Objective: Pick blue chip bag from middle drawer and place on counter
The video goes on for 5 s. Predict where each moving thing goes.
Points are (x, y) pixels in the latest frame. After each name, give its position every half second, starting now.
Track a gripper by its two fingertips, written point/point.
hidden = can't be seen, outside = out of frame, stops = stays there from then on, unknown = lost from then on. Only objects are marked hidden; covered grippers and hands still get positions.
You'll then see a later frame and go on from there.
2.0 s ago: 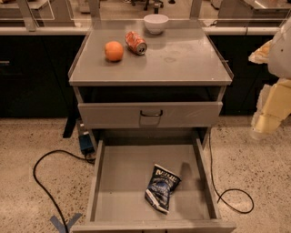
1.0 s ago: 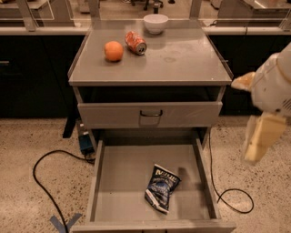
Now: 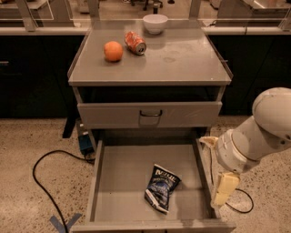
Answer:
robot gripper: (200, 140)/(216, 206) (196, 140)/(213, 207) (186, 145)/(204, 208) (172, 152)/(192, 210) (165, 156)/(183, 211) (161, 159)/(177, 212) (157, 162)/(170, 213) (155, 160)/(167, 209) (154, 162)/(166, 208) (153, 166)/(166, 211) (153, 169)/(166, 213)

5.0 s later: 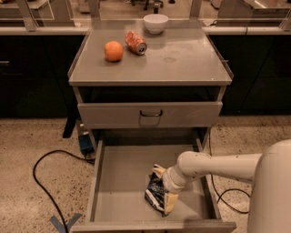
blue chip bag: (162, 188) (162, 188) (162, 188) (160, 188) (160, 197) stops
robot gripper: (153, 169)/(166, 213) (152, 173)/(165, 215) (151, 179)/(162, 215) (151, 184)/(158, 205) (153, 189)/(156, 193) (152, 183)/(154, 187) (151, 183)/(154, 187) (151, 183)/(154, 187) (150, 178)/(158, 192) (150, 169)/(163, 201) (149, 160)/(169, 209)

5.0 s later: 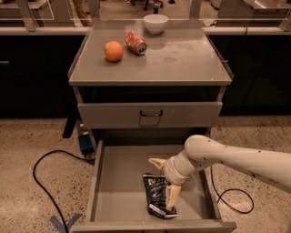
robot gripper: (149, 160)/(169, 209) (148, 171)/(173, 215) (149, 180)/(176, 221) (148, 184)/(176, 221) (152, 194)/(176, 221) (150, 187)/(175, 221) (148, 174)/(170, 211) (149, 172)/(177, 209) (150, 171)/(179, 208) (150, 172)/(178, 208) (148, 172)/(175, 207)

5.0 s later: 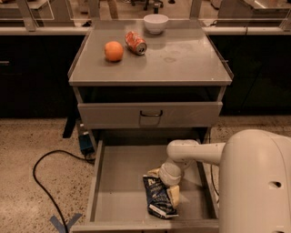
blue chip bag: (160, 197) (159, 198) (157, 198) (158, 197) (161, 194) (174, 171) (179, 164) (179, 151) (181, 122) (184, 92) (186, 80)
robot gripper: (148, 172)/(175, 207) (147, 181)/(170, 207) (147, 186)/(165, 204) (150, 185)/(165, 201) (155, 182)/(169, 197) (167, 161)/(182, 175) (172, 153)/(187, 168) (173, 140)/(188, 156) (176, 109)/(192, 128) (178, 77)/(195, 99) (180, 65)/(197, 87)

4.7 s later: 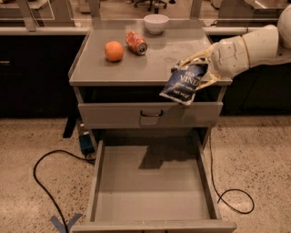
blue chip bag: (185, 82) (186, 79) (188, 76) (191, 65) (196, 52) (194, 44) (183, 50) (173, 56) (170, 57) (169, 56) (173, 58)
robot gripper: (179, 66)/(196, 89) (181, 64)/(198, 86) (182, 61)/(199, 83) (186, 50)/(202, 71) (193, 37)/(205, 58) (194, 30)/(204, 51) (182, 36)/(192, 55) (171, 42)/(182, 60) (167, 44)/(179, 61) (166, 42)/(179, 60) (167, 30)/(180, 65)

